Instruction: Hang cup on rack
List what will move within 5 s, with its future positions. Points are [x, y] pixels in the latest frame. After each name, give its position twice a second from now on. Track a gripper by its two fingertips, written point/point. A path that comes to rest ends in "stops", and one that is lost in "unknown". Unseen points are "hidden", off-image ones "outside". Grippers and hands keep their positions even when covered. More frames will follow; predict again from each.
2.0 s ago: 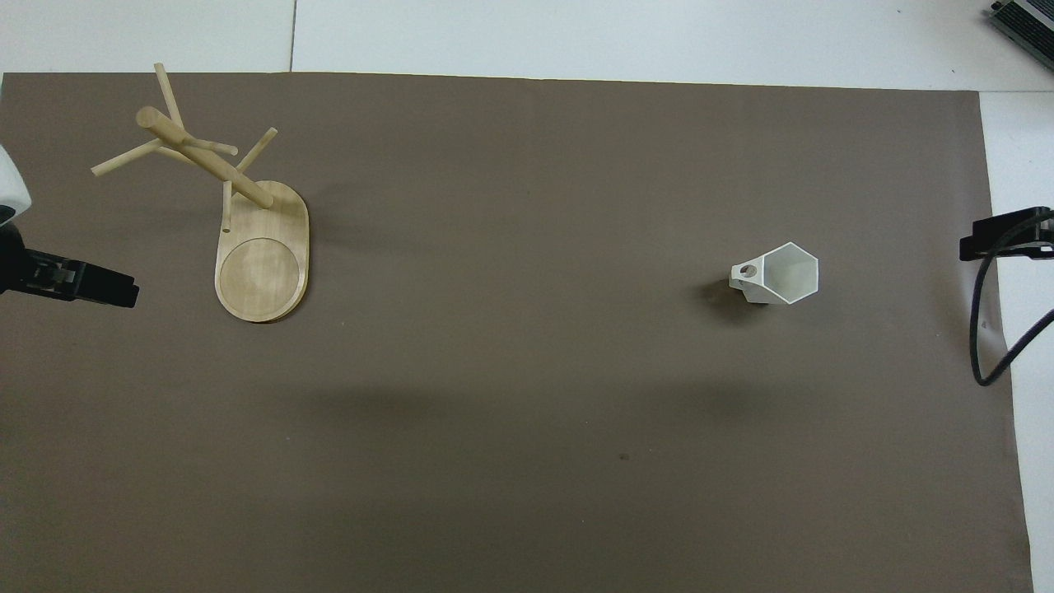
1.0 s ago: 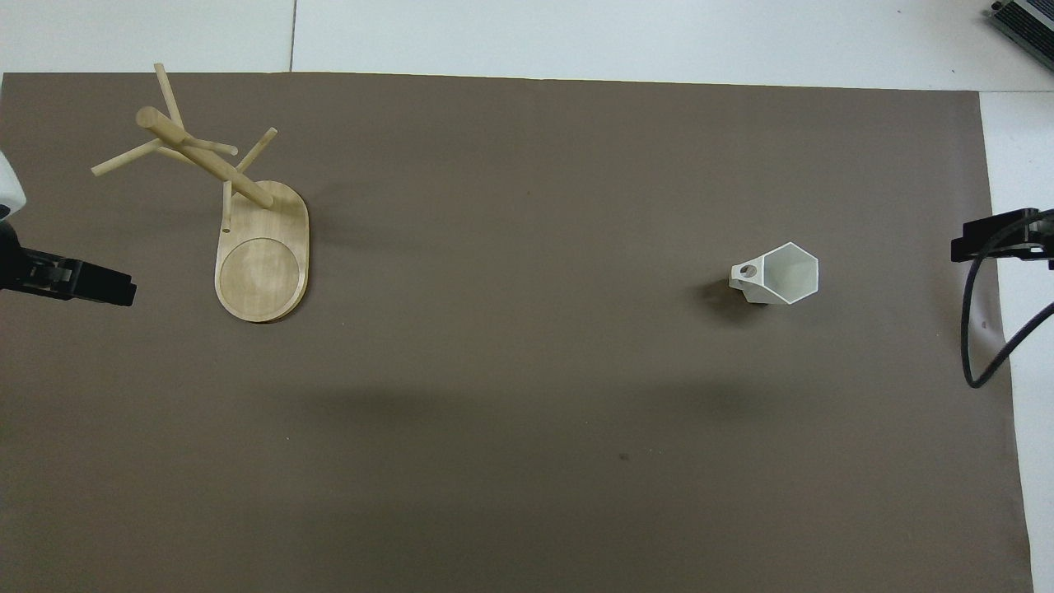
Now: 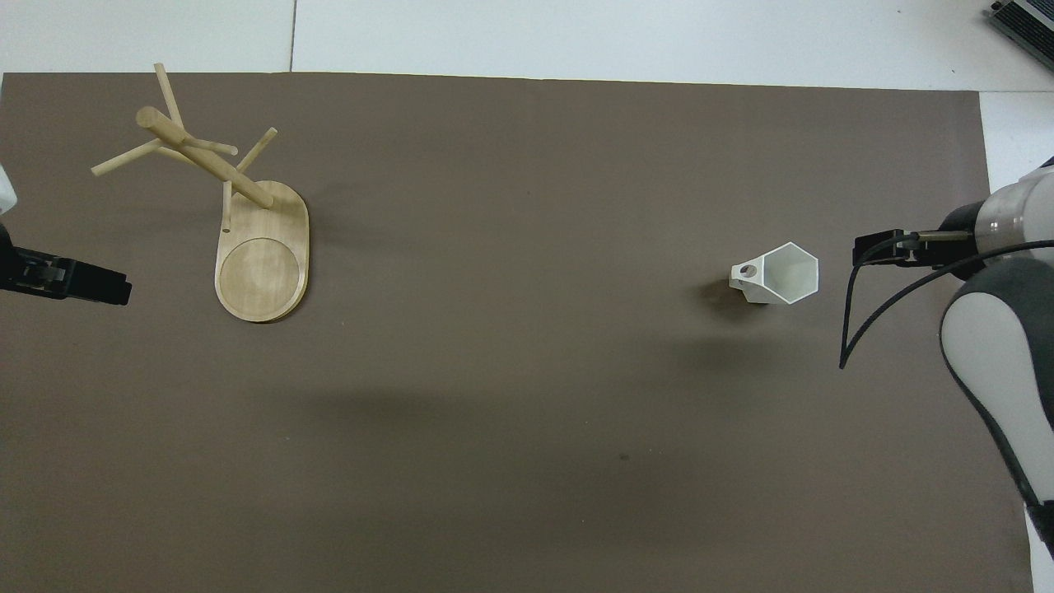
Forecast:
white faceted cup: [777, 275] [777, 275] [777, 275] [777, 275] [777, 275] [775, 274] [770, 269] [767, 265] [757, 259] [701, 258] [584, 298]
robot's left gripper: [118, 291]/[27, 278] [118, 291]/[27, 278] [118, 290]/[27, 276] [118, 288]/[26, 274] [120, 287]/[28, 273] [125, 288]/[34, 273] [125, 288]/[34, 273] [125, 289]/[35, 274] [141, 298]/[60, 269] [179, 314]/[131, 256] [233, 347]/[210, 272]
robot's right gripper: [929, 261]/[855, 258] [890, 264]/[823, 261] [862, 266]/[800, 262] [848, 270]/[788, 264] [835, 271]/[781, 266] [812, 270]/[788, 268] [795, 268]/[792, 268] [805, 262]/[801, 262] [805, 256]/[801, 256] [737, 257]/[733, 256] [623, 294]/[620, 293]

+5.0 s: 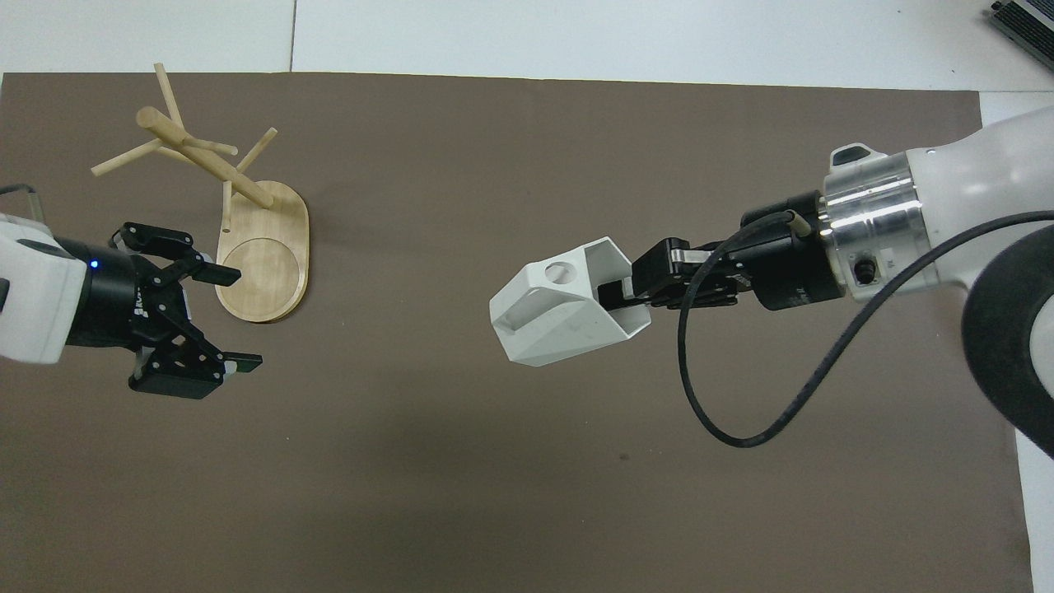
white faceted cup: [571, 303] [479, 341] [430, 341] [429, 331] [427, 323] [427, 319] [426, 319] stops
robot's left gripper: [242, 352]/[221, 275] [339, 392]/[330, 304] [371, 417]/[364, 327] [383, 428]/[373, 337] [403, 412]/[386, 322] [407, 408]/[389, 319] [411, 404]/[391, 316] [409, 405]/[389, 316] [409, 405]/[390, 316] [408, 402]/[389, 315] [407, 385]/[392, 321]
robot's right gripper: [612, 299]/[609, 297] [515, 338]/[512, 338] [474, 341]/[470, 340] [472, 331]/[469, 330] [472, 323]/[468, 322] [470, 323]/[466, 321] [471, 321]/[467, 319] [466, 326]/[463, 325] stops

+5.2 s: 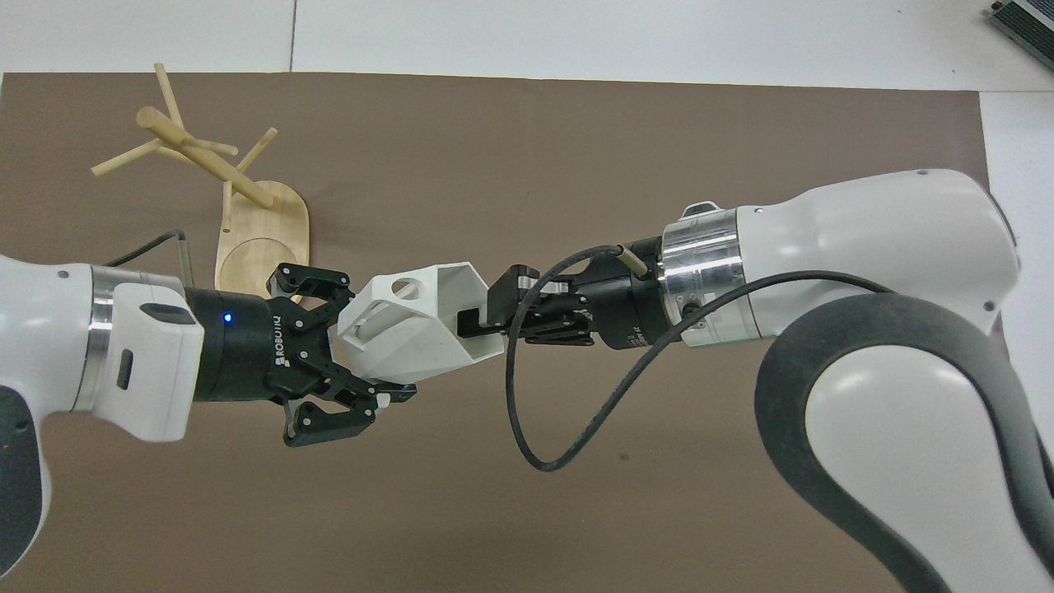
white faceted cup: [420, 324] [416, 326] [412, 325] [384, 317] [338, 297] [309, 270] [289, 248] [287, 201] [277, 171] [271, 166] [265, 166]
robot's left gripper: [407, 385]/[392, 321] [403, 386]/[388, 322] [400, 385]/[385, 321] [377, 383]/[361, 323] [332, 357]/[308, 305] [317, 329]/[279, 293] [297, 314]/[250, 286] [310, 250]/[262, 230] [305, 217]/[258, 208] [304, 213]/[258, 211] [302, 207]/[259, 209]
robot's right gripper: [465, 329]/[462, 327] [462, 330]/[459, 328] [469, 329]/[453, 321] [502, 334]/[444, 304] [577, 300]/[513, 295] [796, 227]/[726, 253] [946, 220]/[867, 238] [983, 250]/[896, 262] [1019, 268]/[932, 274] [1031, 273]/[943, 281] [1034, 274]/[946, 281]

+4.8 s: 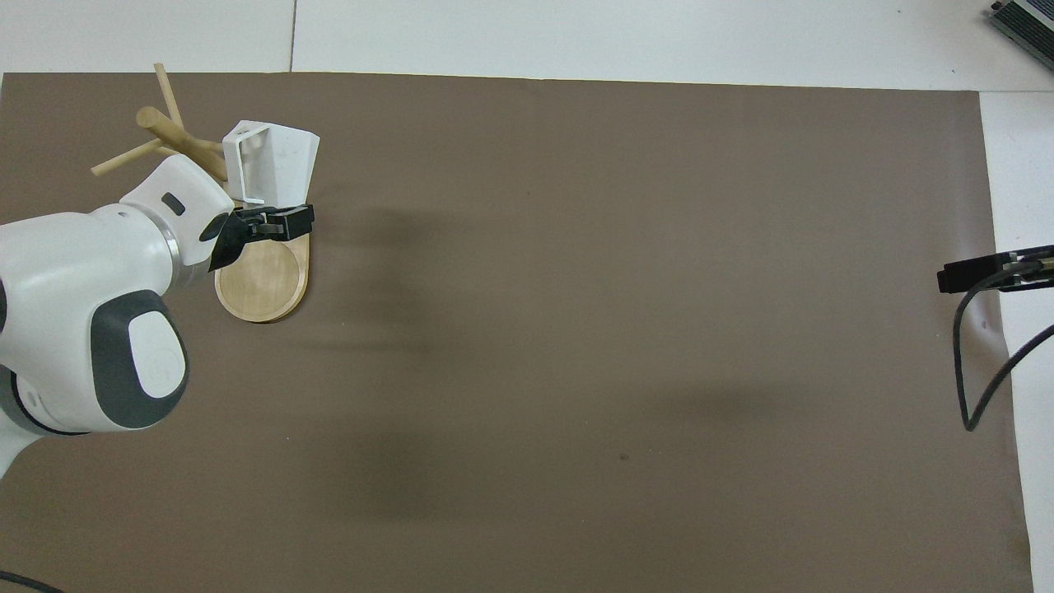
white faceted cup: [270, 166] [256, 166] [235, 164] [233, 153] [236, 156] stops
robot's left gripper: [306, 209]/[262, 209] [292, 206]/[250, 210] [282, 204]/[243, 213] [274, 201]/[236, 218] [265, 199]/[206, 212] [197, 256]/[115, 253] [179, 307]/[90, 296] [152, 299]/[58, 282] [154, 284]/[60, 268] [146, 277]/[51, 261] [138, 278]/[42, 262]
robot's right gripper: [1034, 274]/[945, 282] [1037, 277]/[948, 279] [1038, 277]/[948, 279] [1037, 277]/[948, 279] [1035, 280]/[946, 282] [1045, 293]/[956, 293] stops

